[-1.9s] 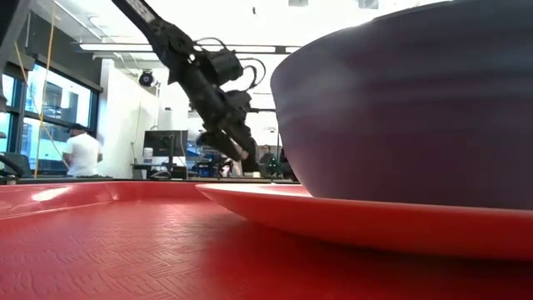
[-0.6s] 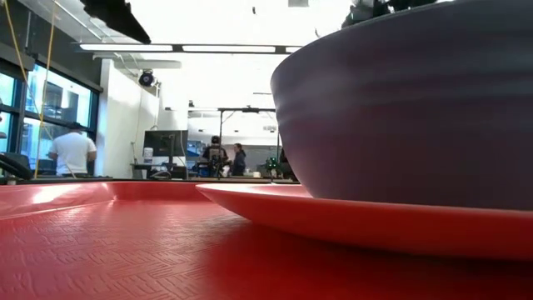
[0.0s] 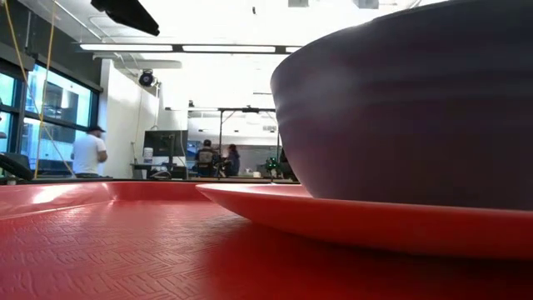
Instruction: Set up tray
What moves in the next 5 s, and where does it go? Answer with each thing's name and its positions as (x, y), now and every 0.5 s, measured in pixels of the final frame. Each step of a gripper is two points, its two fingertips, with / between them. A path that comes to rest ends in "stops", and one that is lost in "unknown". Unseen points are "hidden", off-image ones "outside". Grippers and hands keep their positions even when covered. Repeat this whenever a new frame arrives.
robot's right gripper: (333, 149)/(345, 162) (319, 163)/(332, 176) (322, 173)/(336, 186) (318, 182)/(333, 196) (312, 179)/(326, 194) (312, 181)/(328, 197) (301, 183)/(316, 200) (283, 179)/(295, 193) (283, 181)/(284, 182) (278, 175)/(281, 181) (283, 143)/(287, 156)

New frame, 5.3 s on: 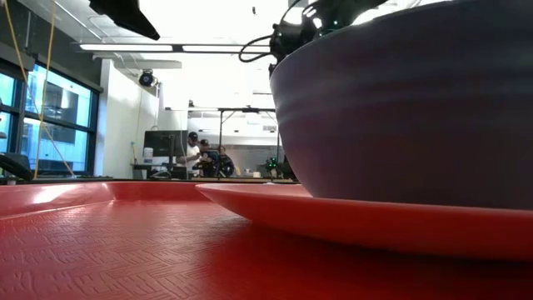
robot's left gripper: (160, 38)/(155, 33) (159, 39)/(154, 34) (158, 42)/(153, 38) (160, 47)/(154, 43) (160, 47)/(154, 43) (160, 47)/(154, 43) (158, 49)/(151, 45) stops
robot's right gripper: (290, 136)/(293, 138) (305, 173)/(303, 179) (292, 179)/(279, 175) (284, 177)/(269, 175) (284, 197)/(272, 195) (280, 216)/(275, 216) (282, 222)/(281, 222) (288, 219)/(278, 224) (275, 234)/(264, 228) (274, 238)/(265, 232) (270, 236)/(265, 234)

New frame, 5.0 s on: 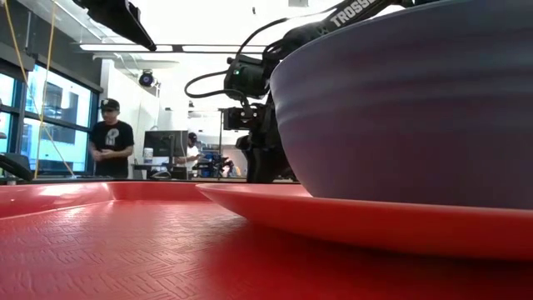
folded pale green napkin: hidden hidden (261, 179) (247, 156) (224, 120) (205, 93) (197, 61) (164, 97) (121, 96) (99, 107) (97, 105)
robot's right gripper: (270, 236)/(265, 234) (266, 234)/(266, 234) (266, 178)/(266, 178) (249, 133)/(249, 133) (227, 75)/(227, 75) (209, 45)/(209, 45) outside (194, 55)/(194, 55) (159, 8)/(159, 8) (137, 52)/(137, 52) (126, 21)/(124, 22)

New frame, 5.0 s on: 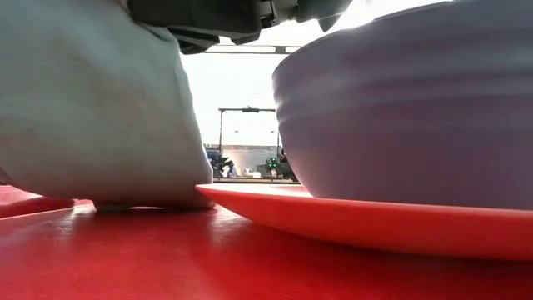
folded pale green napkin: (97, 105) (117, 173) (133, 227) (133, 227) (133, 227) (133, 227) (133, 227) (133, 227) (133, 227) (119, 227) (97, 227)
robot's left gripper: (154, 53)/(147, 47) (154, 52)/(147, 47) (153, 54)/(145, 48) (143, 70)/(135, 65) (143, 86)/(134, 73) (131, 67)/(113, 43) (118, 116)/(117, 115) (131, 123)/(130, 123) (81, 163)/(81, 163) (85, 222)/(85, 222) (101, 164)/(101, 164)
robot's right gripper: (126, 21)/(124, 22) (131, 3)/(111, 17) outside (266, 22)/(266, 22) (372, 31)/(372, 31) (429, 87)/(429, 87) (435, 105)/(435, 104) stops

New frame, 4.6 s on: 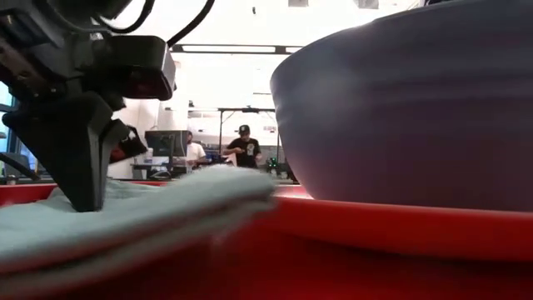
folded pale green napkin: (115, 227) (92, 227) (87, 227) (87, 224) (101, 229) (103, 229) stops
red tray: (250, 248) (250, 248) (250, 248) (250, 248) (261, 248) stops
robot's left gripper: (86, 216)/(86, 216) (104, 162)/(104, 162) (133, 183)/(132, 183) (155, 202)/(155, 202) (191, 201)/(191, 201) (181, 202)/(181, 202) (196, 200)/(195, 200) (207, 198)/(207, 198) (219, 194)/(219, 194) (203, 198)/(203, 198) (213, 199)/(213, 199)
robot's right gripper: (433, 104)/(433, 104) (434, 104)/(434, 104) (435, 105)/(435, 105) (437, 105)/(437, 105) (442, 105)/(442, 105) (443, 105)/(443, 105) stops

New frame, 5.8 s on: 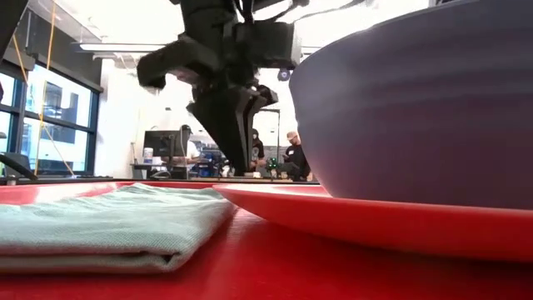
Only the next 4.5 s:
robot's left gripper: (244, 168)/(240, 168) (217, 98)/(214, 100) (170, 46)/(169, 48) (153, 78)/(153, 80) (147, 93)/(147, 96) (151, 68)/(150, 70) (141, 54)/(140, 57) (128, 61)/(128, 63) (127, 63)/(127, 65) (125, 69)/(125, 72)
robot's right gripper: (451, 108)/(451, 108) (456, 107)/(456, 107) (454, 64)/(454, 64) (451, 76)/(455, 79) (455, 120)/(457, 118) (444, 129)/(449, 131) (455, 158)/(464, 158) (441, 179)/(450, 178) (444, 189)/(452, 188) (440, 194)/(449, 194)

